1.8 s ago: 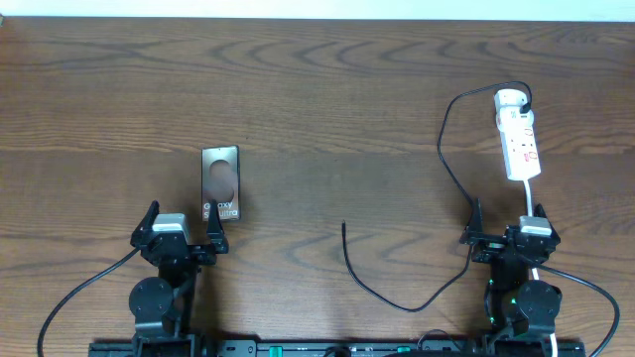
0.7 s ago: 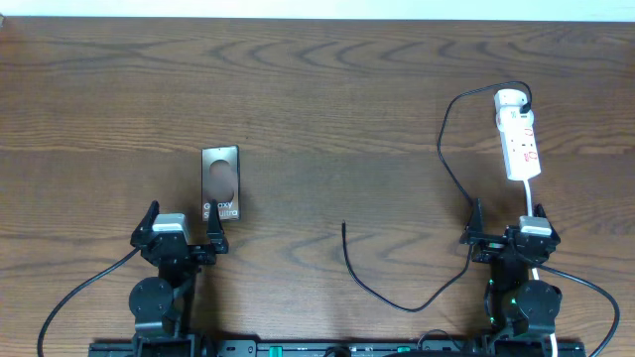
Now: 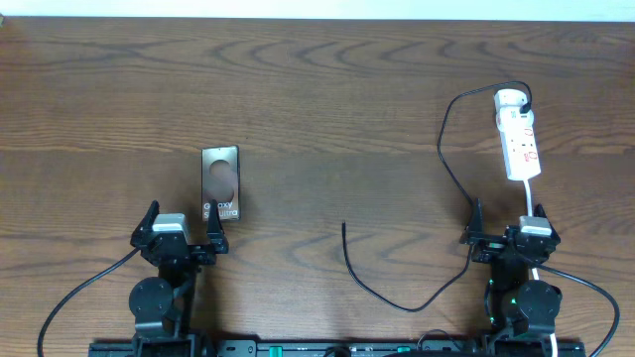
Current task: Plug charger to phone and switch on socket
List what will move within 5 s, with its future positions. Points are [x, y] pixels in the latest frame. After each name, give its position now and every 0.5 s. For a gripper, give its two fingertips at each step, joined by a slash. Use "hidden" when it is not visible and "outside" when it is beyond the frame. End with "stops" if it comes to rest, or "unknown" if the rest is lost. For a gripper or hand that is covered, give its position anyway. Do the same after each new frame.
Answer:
robot's left gripper: [162, 203]/[214, 203] [162, 203]/[214, 203] [162, 203]/[214, 203] [162, 203]/[214, 203] [138, 194]/[195, 188] [114, 112]/[177, 106] [172, 137]/[220, 135] [181, 154]/[226, 150] [187, 172]/[232, 165] [191, 170]/[235, 162] [191, 167]/[236, 160]

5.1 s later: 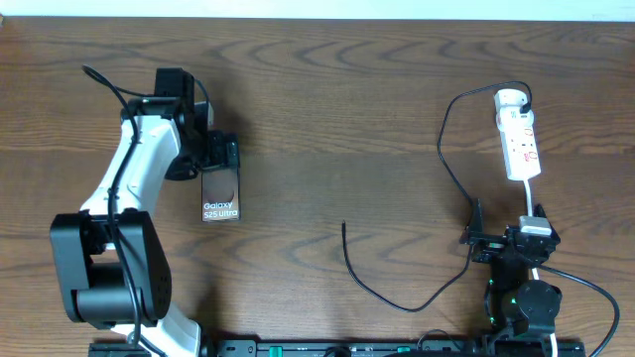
robot's left gripper: [193, 170]/[237, 163] [197, 189]/[241, 183] [192, 186]/[236, 181] [200, 181]/[244, 178] [203, 186]/[246, 183] [200, 187]/[243, 185] stops

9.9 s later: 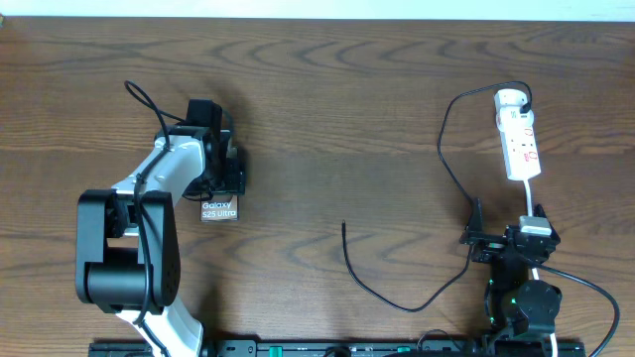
Galaxy smartphone: [219, 183] [219, 183] [220, 174] [220, 159] [225, 146] [241, 121] [250, 108] [253, 105] [255, 104] [250, 104] [246, 153]
robot's left gripper: [206, 189]/[238, 189] [206, 189]/[238, 189] [207, 178]/[239, 178] [205, 171]/[238, 170] [212, 151]/[245, 147] [237, 136]/[261, 119] [253, 122]/[253, 86] [259, 124]/[250, 84] [261, 124]/[250, 85] [251, 119]/[247, 81] [244, 167]/[263, 137]

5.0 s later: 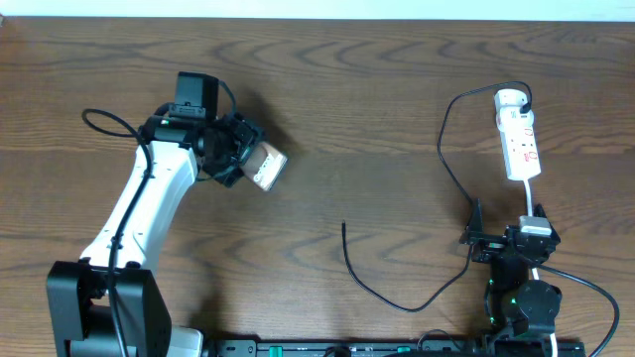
Galaxy smartphone: [246, 153] [239, 158] [239, 158] [240, 157] [241, 157] [243, 157] [252, 156] [261, 156] [268, 155] [272, 154] [273, 154]
robot's left gripper: [244, 167]/[263, 137] [230, 171]/[252, 143] [231, 171]/[252, 143] [233, 170]/[252, 140] [240, 172]/[248, 137] [244, 173]/[247, 137] [249, 173]/[252, 137] [267, 172]/[270, 136] [275, 168]/[276, 132] [281, 170]/[283, 134] [281, 170]/[283, 134]
robot's right gripper: [477, 199]/[533, 205] [478, 200]/[535, 205] [448, 204]/[498, 200] [427, 143]/[466, 137] [382, 107]/[386, 107] [291, 143]/[303, 148] [274, 150]/[292, 151] [265, 157]/[283, 155] [268, 155]/[282, 153] [272, 154]/[282, 154] [279, 153]/[281, 153]

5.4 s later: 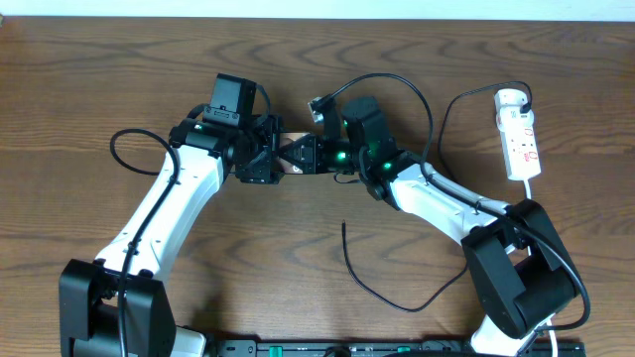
Galaxy smartphone: [274, 154] [294, 141] [314, 129] [326, 101] [310, 76] [298, 78] [292, 80] [287, 80] [286, 79] [288, 81] [291, 83]
robot's left gripper: [281, 170]/[283, 133] [283, 174]/[286, 129] [284, 152]/[291, 107] [277, 109]/[291, 69] [265, 72]/[277, 36] [271, 77]/[281, 45] [273, 71]/[277, 37] [273, 59]/[273, 47] [273, 57]/[273, 56] [275, 58]/[276, 57] [244, 53]/[244, 51]
robot's right gripper: [281, 153]/[281, 153] [279, 154]/[279, 154] [313, 126]/[314, 126] [335, 98]/[335, 98] [322, 75]/[322, 76] [313, 75]/[313, 76] [298, 84]/[298, 85] [296, 83]/[296, 84] [295, 83]/[295, 83] [294, 72]/[292, 100] [297, 64]/[292, 99]

